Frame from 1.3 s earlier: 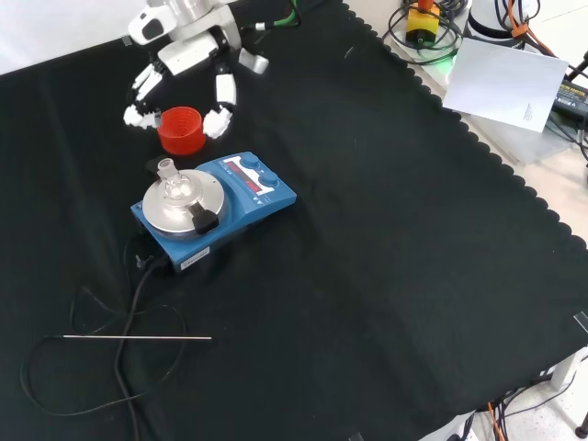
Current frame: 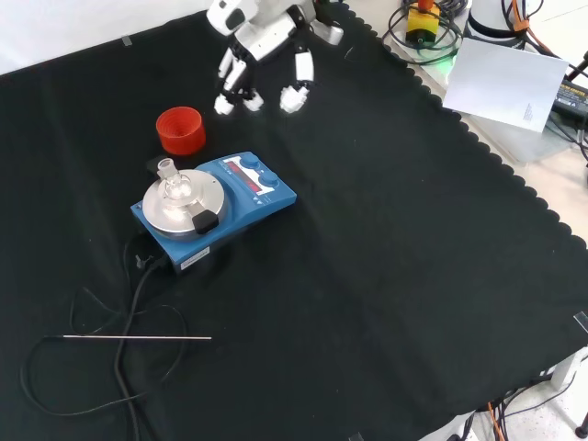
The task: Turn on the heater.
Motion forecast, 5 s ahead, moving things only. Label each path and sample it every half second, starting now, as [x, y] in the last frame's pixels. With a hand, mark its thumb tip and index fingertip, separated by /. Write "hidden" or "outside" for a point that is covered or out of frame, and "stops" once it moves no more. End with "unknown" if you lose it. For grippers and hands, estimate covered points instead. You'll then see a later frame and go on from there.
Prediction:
white robot hand: [288, 108]/[222, 110] [292, 112]/[237, 121] [295, 116]/[250, 133] [298, 121]/[254, 144] [300, 127]/[259, 156] [303, 132]/[263, 162] [305, 136]/[266, 166] [306, 138]/[267, 169] [306, 139]/[267, 170] stops

